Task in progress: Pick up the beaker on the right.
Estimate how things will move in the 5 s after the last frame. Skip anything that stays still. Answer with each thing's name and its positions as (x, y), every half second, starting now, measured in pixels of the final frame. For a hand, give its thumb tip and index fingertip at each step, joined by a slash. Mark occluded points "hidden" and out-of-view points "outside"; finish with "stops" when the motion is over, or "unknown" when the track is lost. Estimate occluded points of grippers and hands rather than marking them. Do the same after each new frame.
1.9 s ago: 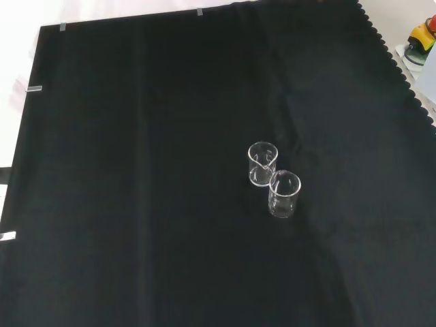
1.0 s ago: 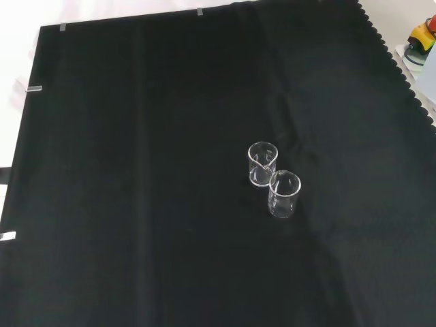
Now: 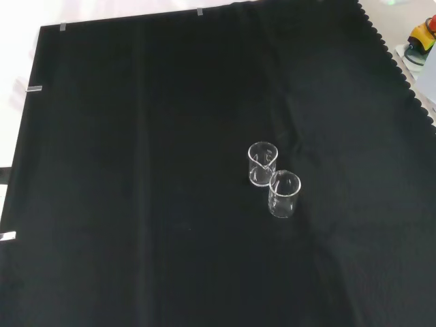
white and black robot hand: outside (335, 27)/(279, 2) (322, 38)/(265, 14) (309, 53)/(251, 33) (303, 68)/(245, 51) (296, 72)/(238, 53) (291, 96)/(234, 85) (284, 104)/(228, 95) (281, 113)/(226, 108) (282, 118)/(228, 115) (281, 125)/(231, 126)

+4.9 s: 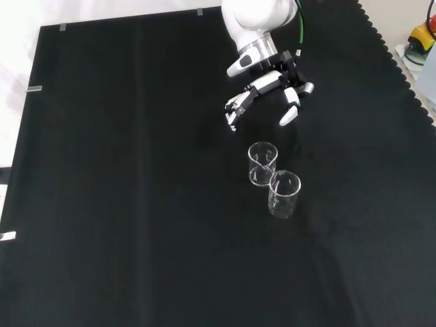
white and black robot hand: (281, 124)/(231, 125) (281, 130)/(231, 131) (284, 136)/(234, 139) (284, 135)/(234, 138) (284, 133)/(234, 136) (284, 132)/(233, 135) (284, 135)/(234, 138) (284, 139)/(235, 143) (285, 142)/(236, 146) (285, 146)/(236, 150) (285, 150)/(236, 155)

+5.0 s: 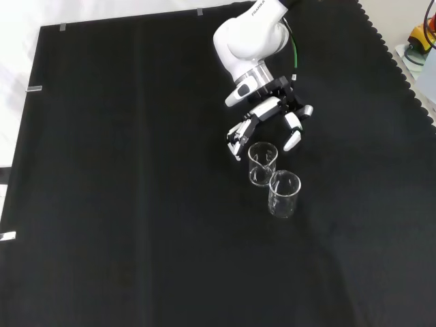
clear glass beaker: (262, 164) (262, 164) (262, 164) (262, 164) (266, 167) (266, 167) (267, 168) (270, 169) (272, 165) (269, 157) (268, 149)
white and black robot hand: (285, 150)/(236, 155) (285, 153)/(236, 158) (286, 155)/(237, 161) (286, 157)/(238, 163) (288, 165)/(239, 171) (286, 164)/(237, 170) (285, 168)/(237, 173) (288, 175)/(247, 179) (290, 174)/(258, 174) (286, 167)/(255, 165) (285, 161)/(253, 158)

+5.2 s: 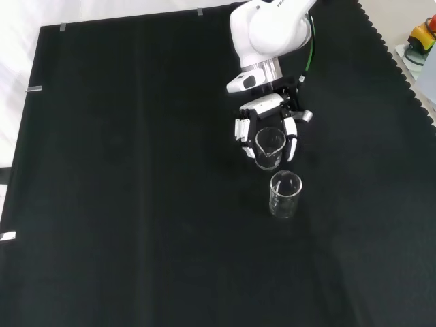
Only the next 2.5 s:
clear glass beaker: (270, 149) (268, 137) (270, 135) (273, 137) (275, 132) (277, 125)
white and black robot hand: (289, 160)/(255, 157) (287, 149)/(253, 145) (289, 147)/(255, 143) (292, 150)/(259, 147) (295, 146)/(261, 143) (297, 138)/(263, 136)

